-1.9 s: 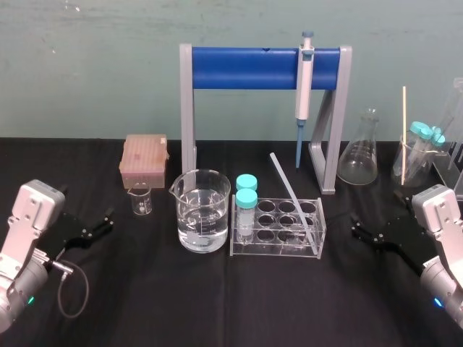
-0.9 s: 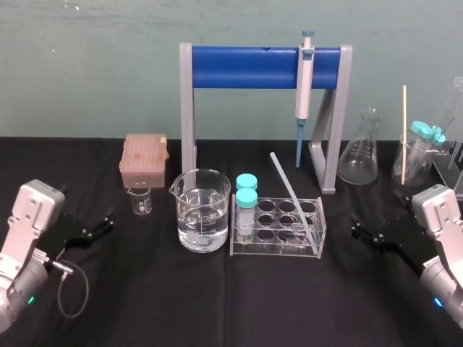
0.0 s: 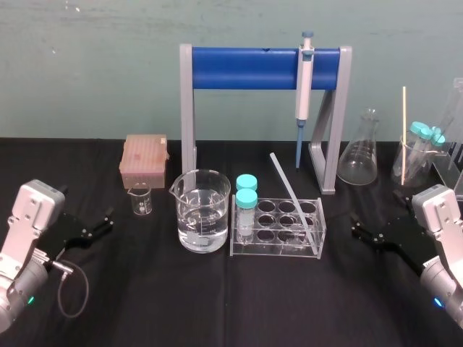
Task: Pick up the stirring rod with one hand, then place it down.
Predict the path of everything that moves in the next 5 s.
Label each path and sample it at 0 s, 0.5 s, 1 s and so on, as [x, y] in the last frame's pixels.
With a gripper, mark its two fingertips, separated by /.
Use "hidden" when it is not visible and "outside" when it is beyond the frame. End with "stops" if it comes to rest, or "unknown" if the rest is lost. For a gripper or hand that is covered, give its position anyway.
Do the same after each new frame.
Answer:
translucent white stirring rod: [294, 203] [294, 203] [294, 203] [294, 203] [294, 203] [294, 203] [294, 203] [294, 203] [296, 203] [297, 202] [297, 160]
robot's right gripper: [351, 217]/[391, 197] [343, 200]/[381, 177] [308, 186]/[337, 157] [289, 183]/[314, 156] [271, 190]/[293, 164] [265, 189]/[286, 163] [265, 189]/[286, 164] [267, 186]/[283, 166] [273, 180]/[279, 173] [277, 178]/[279, 176] [279, 138]/[281, 136]

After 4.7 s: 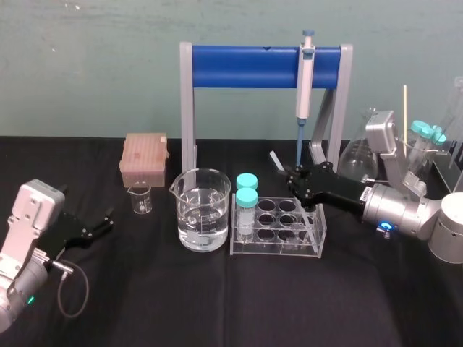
translucent white stirring rod: [297, 202] [297, 132] [315, 134] [327, 139] [331, 147] stops
robot's right gripper: [277, 176]/[279, 173] [285, 99]/[288, 97] [304, 88]/[307, 85] [326, 119]/[329, 116] stops

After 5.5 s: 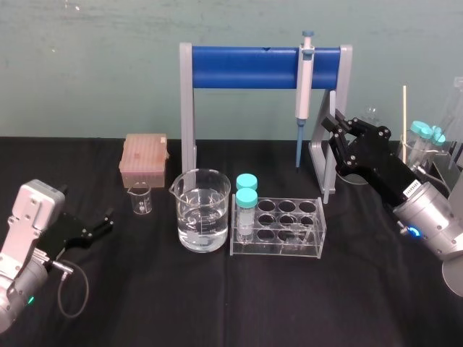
translucent white stirring rod: [331, 147] [324, 155] [318, 163] [312, 171] [307, 178] [303, 185] [300, 191] [298, 197] [294, 203] stops
robot's right gripper: [326, 119]/[328, 117] [321, 126]/[324, 124] [312, 135]/[315, 133] [303, 138]/[305, 136] [298, 146]/[301, 144] [292, 161]/[294, 159] [288, 170]/[290, 168] [288, 169]/[291, 167] [280, 173]/[294, 160] [276, 178]/[299, 156] [308, 116]/[339, 96]

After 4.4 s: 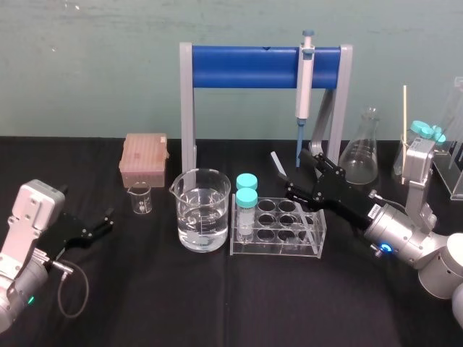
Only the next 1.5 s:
robot's right gripper: [277, 177]/[298, 156] [291, 138]/[318, 116] [368, 119]/[404, 116] [343, 187]/[377, 187]

